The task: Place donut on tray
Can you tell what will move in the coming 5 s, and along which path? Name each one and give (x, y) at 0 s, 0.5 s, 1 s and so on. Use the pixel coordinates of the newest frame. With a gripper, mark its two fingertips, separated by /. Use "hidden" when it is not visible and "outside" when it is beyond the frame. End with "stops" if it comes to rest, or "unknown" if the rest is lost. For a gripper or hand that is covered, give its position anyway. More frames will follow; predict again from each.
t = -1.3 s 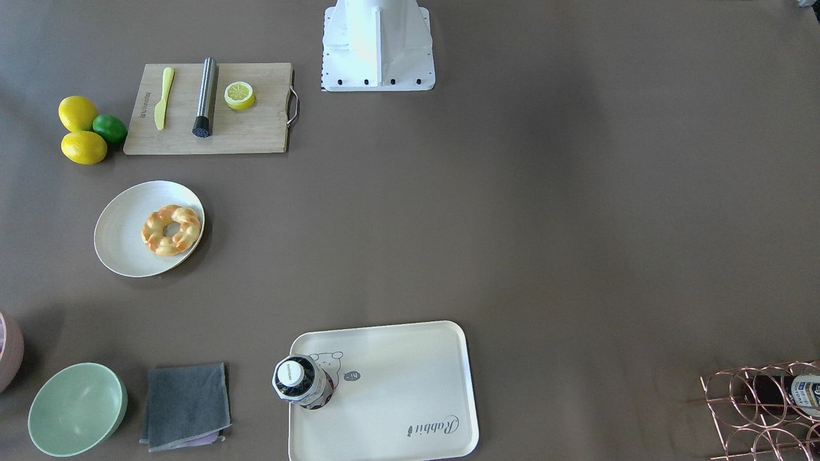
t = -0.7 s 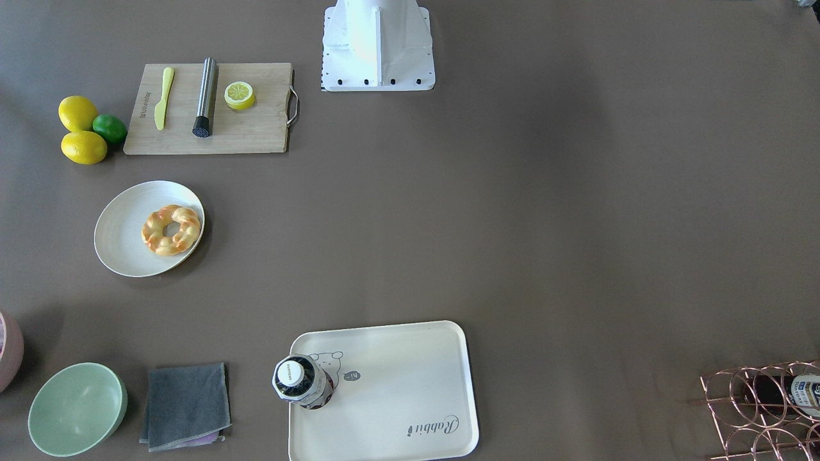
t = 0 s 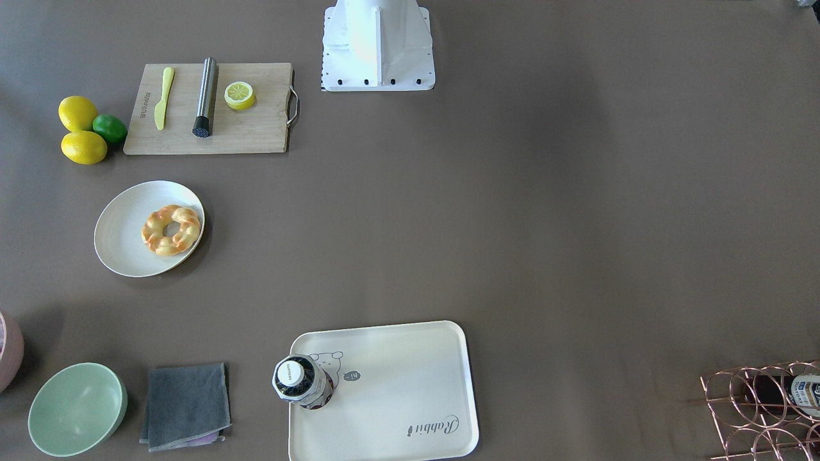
robot's right gripper: outside outside outside outside outside outside (69, 197)/(21, 202) (92, 210)/(46, 215) (109, 225)/(66, 231) (121, 231)/(93, 233) (117, 231)/(113, 231)

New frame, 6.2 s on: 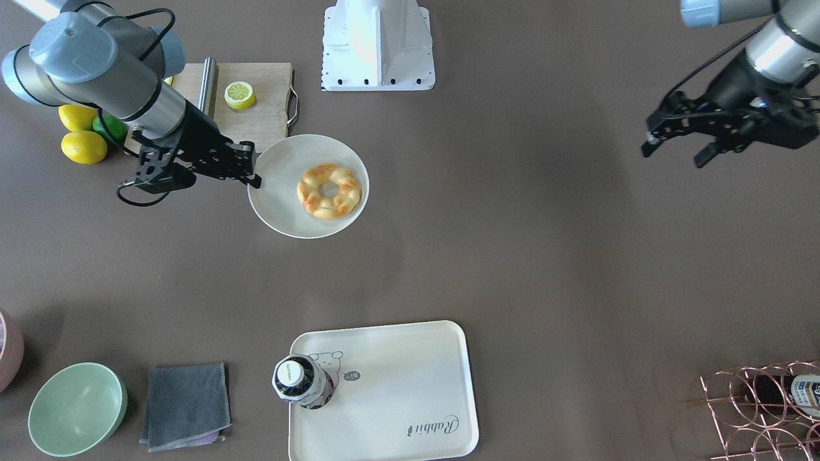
white plate: (309, 186) (382, 171) (410, 170) (414, 175) (417, 178) (421, 171) (424, 162) (427, 155) (427, 191) (426, 232) (417, 312)
golden braided donut: (329, 191) (401, 178) (429, 178) (433, 183) (436, 186) (441, 180) (445, 171) (448, 164) (446, 200) (442, 242) (434, 319)
robot's left gripper: (599, 167)/(553, 159) (521, 154)/(475, 149) (509, 151)/(466, 147) (501, 151)/(468, 149) (494, 149)/(464, 147) (491, 149)/(465, 147) (489, 149)/(468, 148) (479, 149)/(476, 149) (480, 175)/(478, 175) (473, 258)/(471, 258) (461, 341)/(459, 342)
robot's right gripper: (287, 182)/(285, 182) (349, 166)/(347, 166) (364, 162)/(361, 162) (359, 170)/(356, 170) (359, 171)/(357, 171) (365, 161)/(363, 161) (370, 148)/(368, 148) (374, 146)/(369, 146) (388, 136)/(347, 140) (334, 143)/(290, 144) (276, 158)/(234, 155)

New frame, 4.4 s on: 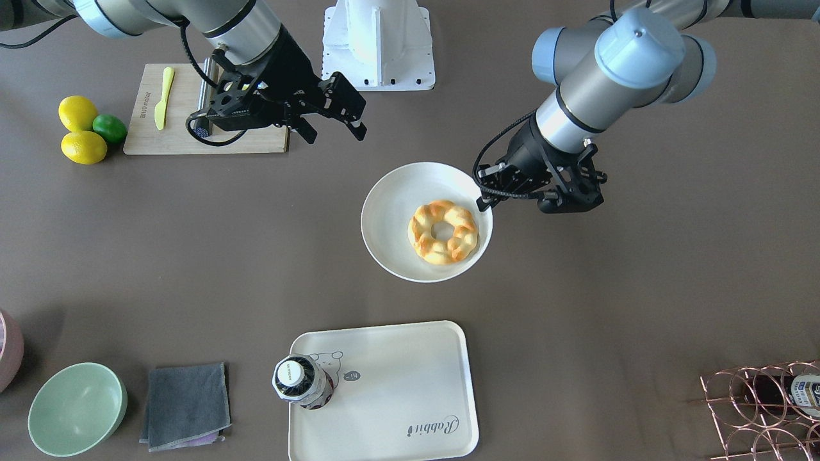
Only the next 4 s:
white plate: (427, 222) (419, 302) (411, 375) (412, 392) (411, 397) stops
golden braided donut: (443, 232) (435, 309) (428, 380) (427, 397) stops
robot's left gripper: (476, 246)/(474, 246) (460, 334)/(458, 334) (464, 364)/(462, 365) (461, 364)/(450, 368) (544, 330)/(503, 339) (715, 272)/(663, 271) outside/(814, 192) outside outside
robot's right gripper: (343, 142)/(298, 144) (283, 156)/(241, 153) (226, 171)/(183, 168) (145, 185)/(97, 185) (57, 203)/(5, 206) outside outside outside outside

